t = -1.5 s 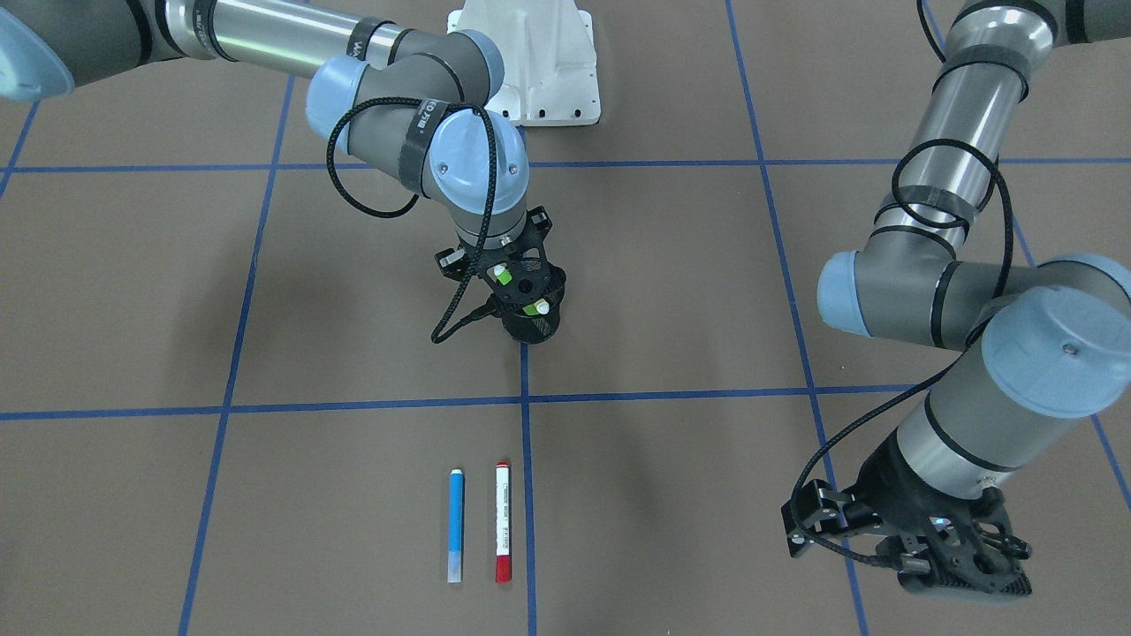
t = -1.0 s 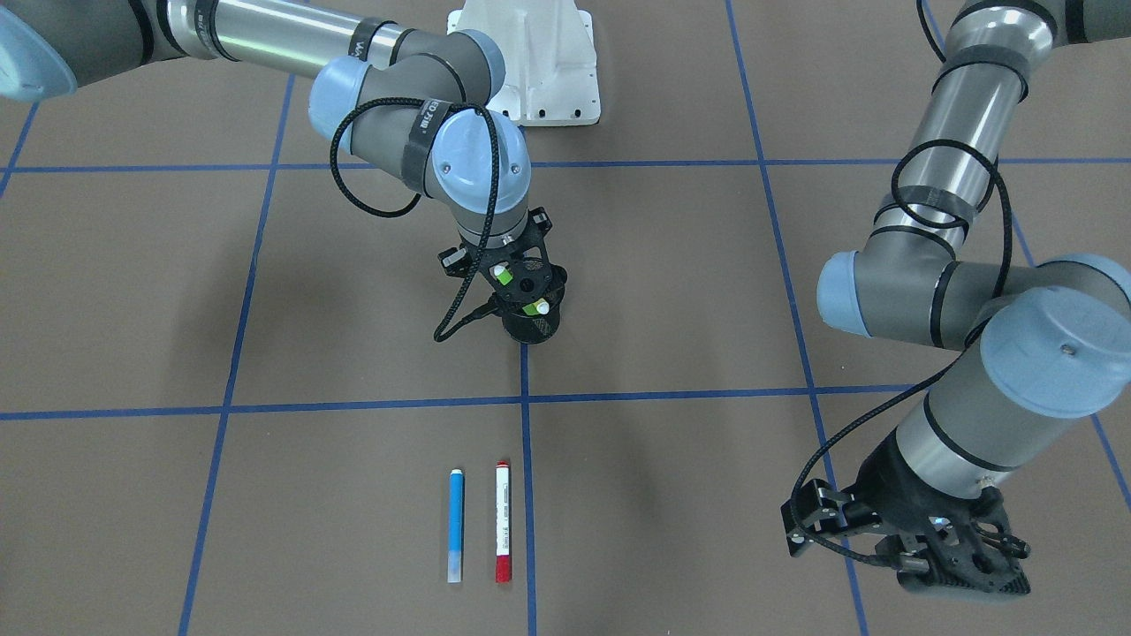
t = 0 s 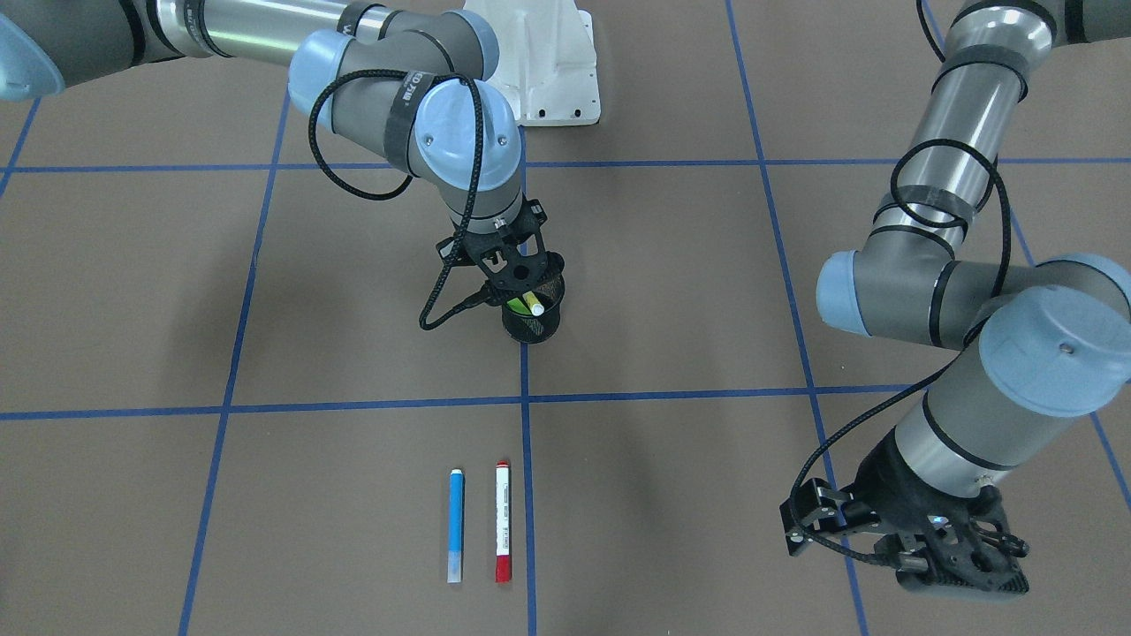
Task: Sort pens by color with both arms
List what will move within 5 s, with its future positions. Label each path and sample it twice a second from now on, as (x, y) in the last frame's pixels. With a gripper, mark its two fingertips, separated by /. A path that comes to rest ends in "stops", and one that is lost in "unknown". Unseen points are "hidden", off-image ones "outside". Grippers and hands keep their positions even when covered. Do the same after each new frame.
robot's right gripper: (504, 256)/(496, 259) (494, 230)/(494, 230) (499, 236)/(480, 244) (516, 252)/(482, 266) (525, 260)/(493, 275) (521, 260)/(490, 275) (518, 263)/(490, 276) (519, 270)/(492, 282) (513, 274)/(500, 280) (510, 266)/(497, 272) (495, 228)/(481, 234)

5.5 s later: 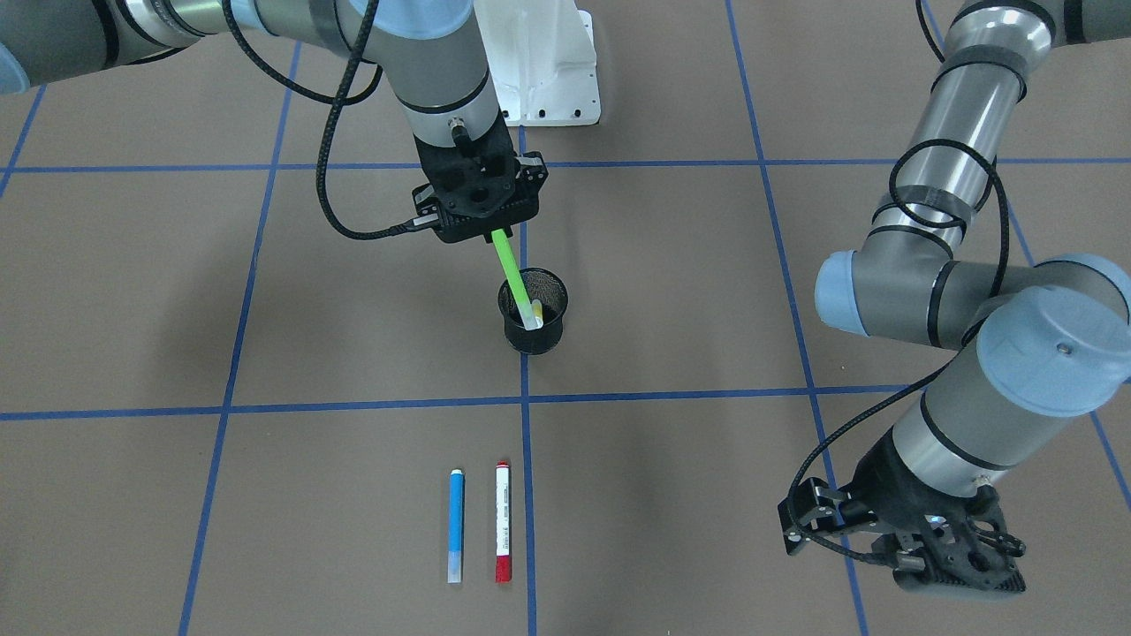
green marker: (512, 277) (521, 373) (529, 463) (531, 484) (529, 498) (522, 501) (515, 504) stops
robot's left gripper: (870, 555)/(789, 545) (867, 553)/(786, 543) (861, 548)/(781, 537) (856, 544)/(777, 534) (856, 544)/(777, 533) (853, 542)/(774, 532) (844, 542)/(765, 531) (767, 474)/(689, 465) (627, 352)/(548, 351) (568, 328)/(496, 330) (573, 323)/(513, 326)
robot's right gripper: (518, 253)/(503, 257) (537, 353)/(522, 355) (538, 421)/(523, 421) (545, 451)/(531, 451) (543, 465)/(530, 465) (548, 468)/(534, 468) (578, 463)/(510, 469) (517, 492)/(435, 502) (434, 495)/(348, 498) (393, 475)/(310, 476) (390, 469)/(309, 470)

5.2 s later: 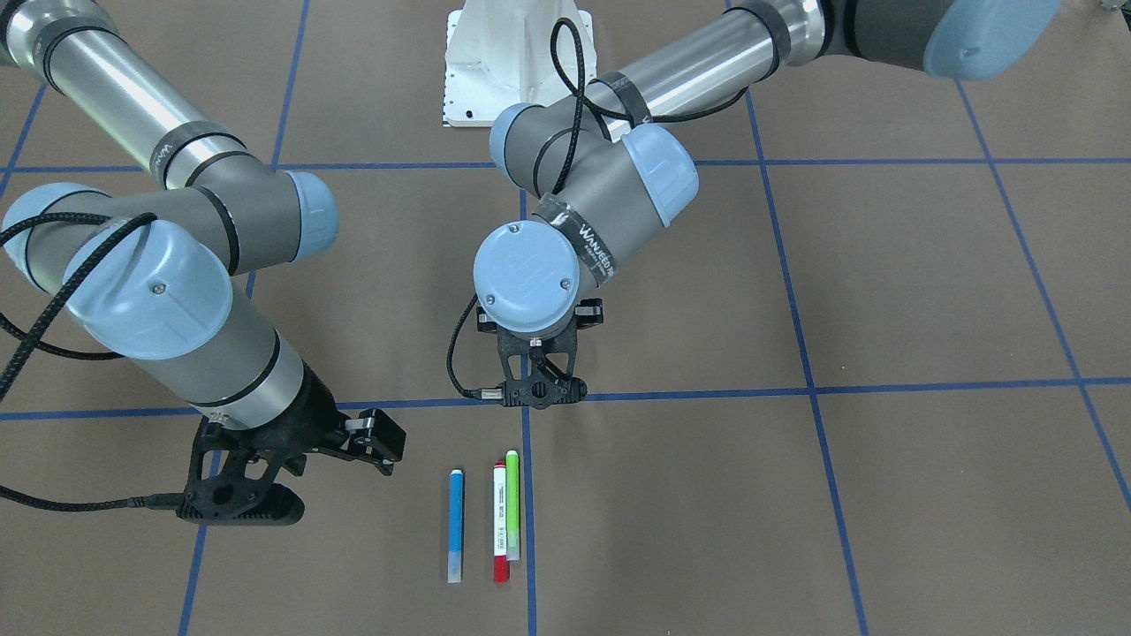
robot's left gripper: (564, 323)/(523, 325) (553, 322)/(532, 323) (553, 321)/(531, 322) (550, 316)/(522, 317) (547, 316)/(525, 317) (553, 320)/(529, 321) (551, 320)/(532, 321) (544, 313)/(531, 314) (544, 265)/(529, 266) (583, 230)/(565, 231) (646, 349)/(626, 349)

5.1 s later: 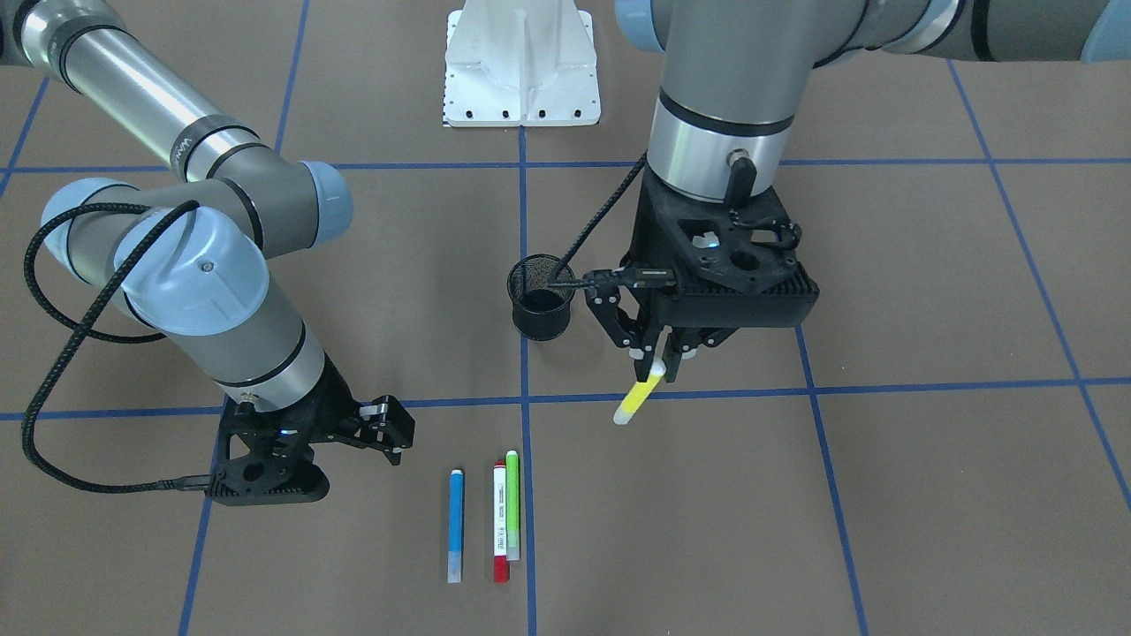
yellow marker: (642, 390) (647, 459) (653, 527) (640, 556) (611, 549) (594, 547) (584, 546) (573, 531) (562, 516) stops
robot's left gripper: (660, 371)/(641, 371) (683, 461)/(665, 463) (662, 507)/(646, 511) (660, 508)/(648, 513) (624, 502)/(613, 507) (599, 507)/(587, 511) (590, 510)/(576, 516) (598, 489)/(532, 508) (600, 498)/(514, 509) (739, 479)/(645, 478) (852, 390)/(762, 378)
robot's right gripper: (398, 460)/(316, 465) (388, 460)/(307, 465) (382, 461)/(302, 465) (379, 462)/(299, 467) (377, 463)/(297, 467) (377, 463)/(297, 468) (377, 463)/(297, 468) (371, 465)/(291, 469) (362, 450)/(281, 463) (299, 444)/(217, 454) (233, 434)/(153, 439)

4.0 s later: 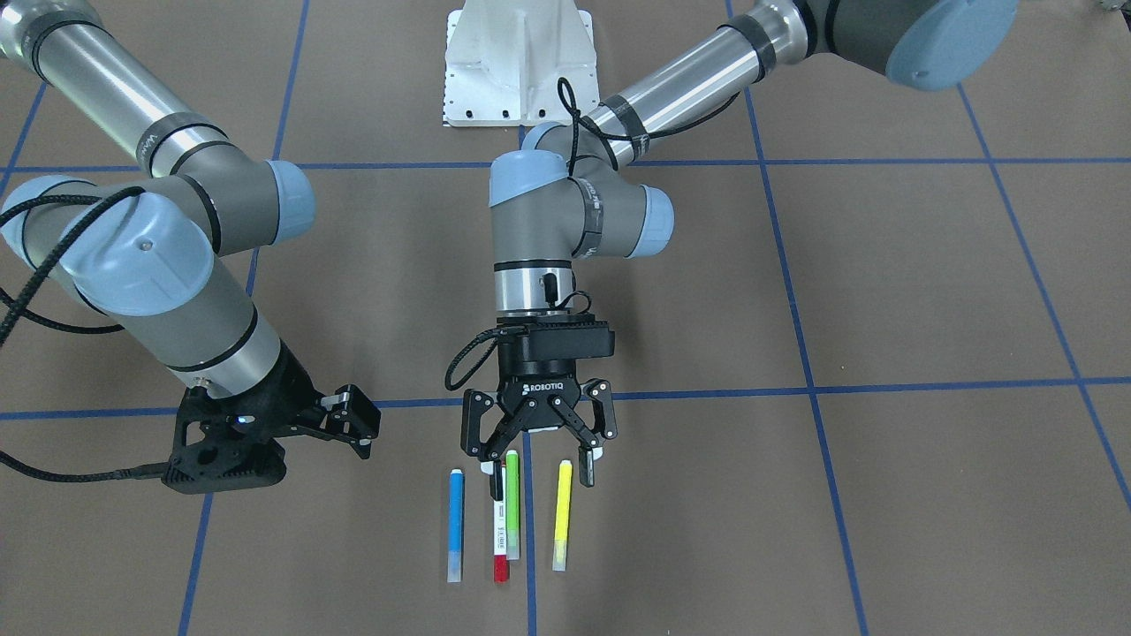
robot's left gripper: (598, 498)/(512, 508) (734, 480)/(640, 480) (850, 392)/(760, 380) (982, 352)/(890, 332) outside/(1060, 333) outside/(1126, 304) outside outside stops
robot's right gripper: (362, 450)/(282, 463) (301, 444)/(219, 454) (234, 434)/(155, 439) (76, 429)/outside outside outside outside outside outside stops

